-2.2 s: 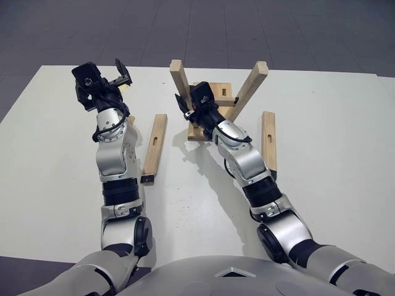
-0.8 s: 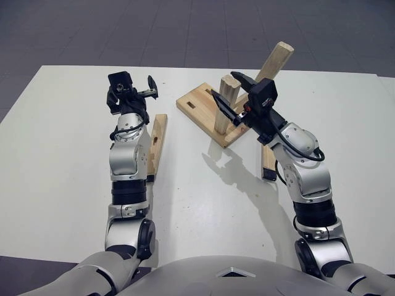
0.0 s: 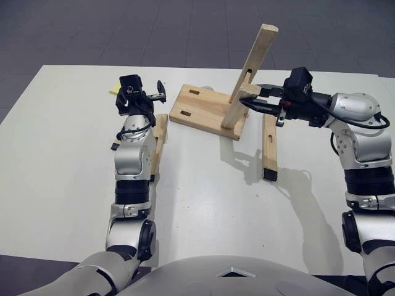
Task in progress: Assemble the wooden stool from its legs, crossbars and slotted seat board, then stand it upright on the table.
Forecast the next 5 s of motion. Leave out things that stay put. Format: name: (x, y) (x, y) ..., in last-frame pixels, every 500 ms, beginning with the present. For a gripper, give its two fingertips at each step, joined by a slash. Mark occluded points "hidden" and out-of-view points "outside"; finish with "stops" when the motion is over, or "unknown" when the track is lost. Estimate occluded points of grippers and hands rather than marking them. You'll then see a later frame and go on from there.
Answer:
wooden stool seat with two legs and crossbar attached: (222, 100) (231, 99) (232, 99) (230, 99) (235, 99) (244, 100) (238, 103) (229, 107) (224, 110) (222, 110) (215, 108)
left gripper: (120, 92)/(159, 81) (132, 94)/(173, 91) (117, 82)/(156, 81) (120, 84)/(158, 82) (125, 91)/(161, 88) (120, 95)/(156, 91) (121, 97)/(158, 93) (124, 100)/(160, 95) (124, 102)/(160, 98) (116, 102)/(152, 99) (122, 101)/(159, 99)
right gripper: (239, 101)/(252, 86) (254, 80)/(264, 56) (187, 96)/(214, 72) (179, 115)/(206, 95) (190, 121)/(215, 101) (206, 122)/(230, 102) (203, 141)/(220, 115) (196, 164)/(203, 133) (211, 150)/(222, 114) (253, 134)/(280, 104) (265, 69)/(314, 52)

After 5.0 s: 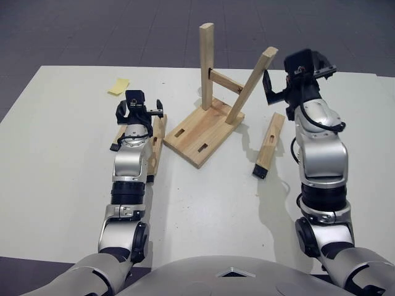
short wooden crossbar: (123, 133) (123, 133) (123, 133) (123, 133) (123, 133) hidden (122, 133) (118, 133) (134, 109) (185, 52) (206, 32)
left gripper: (122, 101)/(159, 99) (141, 109)/(173, 117) (152, 101)/(176, 122) (164, 107)/(183, 133) (155, 105)/(179, 128) (108, 104)/(145, 115) (101, 125)/(133, 134) (105, 126)/(128, 134) (126, 104)/(139, 112) (177, 46)/(191, 59) (200, 25)/(213, 40)
right gripper: (265, 69)/(314, 52) (249, 46)/(304, 41) (256, 39)/(310, 35) (256, 46)/(307, 41) (262, 59)/(310, 56) (264, 69)/(311, 67) (260, 74)/(306, 73) (256, 73)/(301, 72) (246, 55)/(284, 55) (230, 16)/(251, 16) (223, 0)/(237, 0)

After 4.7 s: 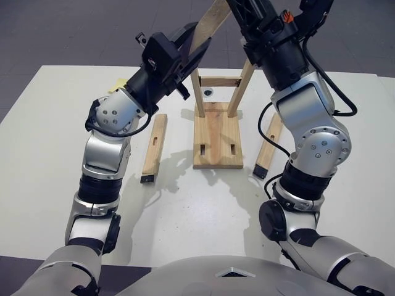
short wooden crossbar: (205, 30) (207, 33) (209, 37) (214, 40) (329, 34) (317, 92) (303, 117) (297, 129) (292, 126) (287, 123) (287, 123)
left gripper: (197, 23)/(211, 38) (201, 26)/(215, 41) (205, 29)/(218, 44) (189, 51)/(222, 69) (154, 68)/(190, 83) (117, 78)/(156, 72) (110, 80)/(150, 67) (111, 80)/(151, 65) (106, 73)/(146, 56) (101, 66)/(142, 48) (100, 64)/(143, 46)
right gripper: (223, 0)/(238, 0) (223, 0)/(237, 0) (222, 1)/(236, 0) (227, 1)/(241, 0) (342, 0)/(354, 0) (334, 71)/(343, 74) (320, 101)/(328, 104) (314, 115)/(322, 118) (303, 111)/(312, 114) (293, 106)/(302, 109) (290, 106)/(300, 108)

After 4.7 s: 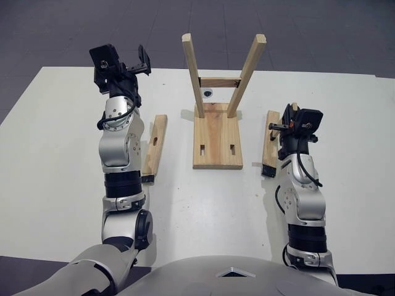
short wooden crossbar: (285, 121) (289, 123) (293, 125) (299, 125) stops
slotted wooden leg with black tip: (271, 144) (276, 144) (280, 145) (287, 144) stops
left gripper: (99, 63)/(141, 44) (101, 65)/(144, 46) (104, 67)/(147, 48) (107, 73)/(149, 55) (106, 72)/(148, 55) (108, 74)/(150, 57) (114, 79)/(154, 64) (113, 83)/(151, 68) (107, 91)/(145, 74) (105, 98)/(142, 80) (107, 105)/(143, 86)
right gripper: (288, 104)/(298, 107) (292, 107)/(302, 109) (296, 109)/(305, 112) (284, 129)/(309, 131) (296, 86)/(339, 90) (311, 45)/(360, 51) (295, 62)/(341, 64) (295, 71)/(341, 76) (282, 112)/(326, 115) (273, 144)/(309, 144) (277, 149)/(300, 148)

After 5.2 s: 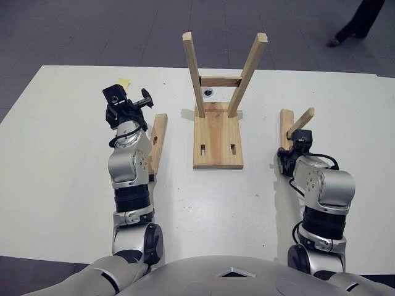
wooden stool seat with two legs and crossbar attached: (220, 111) (220, 111) (220, 111) (220, 111) (220, 111) (220, 111) (220, 111) (220, 111) (220, 108) (218, 102) (216, 100)
short wooden crossbar: (301, 123) (311, 102) (369, 1) (334, 4) (312, 14) (293, 26) (272, 50) (236, 66) (213, 78) (206, 95) (206, 105)
slotted wooden leg with black tip: (286, 142) (289, 118) (320, 18) (275, 24) (256, 27) (245, 32) (231, 43) (194, 55) (174, 70) (172, 89) (174, 99)
left gripper: (109, 109)/(144, 89) (114, 111)/(149, 92) (157, 0)/(184, 0) (209, 0)/(234, 0) (217, 0)/(240, 0) (217, 0)/(237, 0) (217, 0)/(232, 1) (180, 10)/(196, 12) (155, 34)/(171, 36) (153, 59)/(169, 59) (157, 71)/(171, 71)
right gripper: (280, 149)/(295, 149) (282, 128)/(298, 129) (306, 29)/(335, 27) (262, 42)/(291, 29) (247, 53)/(275, 38) (241, 62)/(267, 46) (236, 80)/(264, 64) (234, 137)/(259, 121) (227, 163)/(251, 148) (217, 158)/(244, 145) (210, 155)/(239, 143)

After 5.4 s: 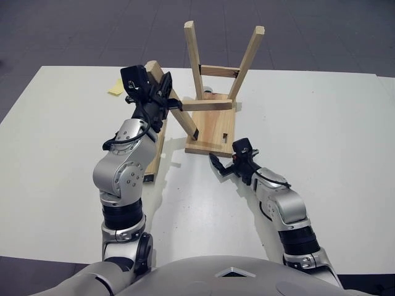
short wooden crossbar: (204, 105) (206, 111) (208, 117) (209, 119) (210, 119) (210, 119) (208, 119) stops
slotted wooden leg with black tip: (172, 100) (176, 103) (179, 106) (180, 106) (179, 105) (177, 104) (176, 104) stops
slotted wooden leg with black tip: (154, 148) hidden hidden hidden hidden hidden (154, 148) (154, 148) (153, 147) (147, 146) (134, 142)
left gripper: (156, 72)/(170, 72) (161, 78)/(176, 77) (166, 84)/(183, 83) (166, 88)/(186, 87) (166, 92)/(188, 90) (146, 73)/(180, 69) (115, 39)/(165, 30) (119, 92)/(165, 90) (131, 132)/(165, 135) (130, 143)/(156, 146) (125, 142)/(140, 142)
right gripper: (210, 154)/(238, 142) (215, 144)/(247, 134) (220, 134)/(256, 127) (218, 130)/(254, 122) (215, 128)/(250, 119) (215, 127)/(250, 118) (218, 127)/(253, 119) (219, 126)/(254, 121) (220, 126)/(256, 119) (225, 119)/(264, 109) (238, 94)/(281, 91)

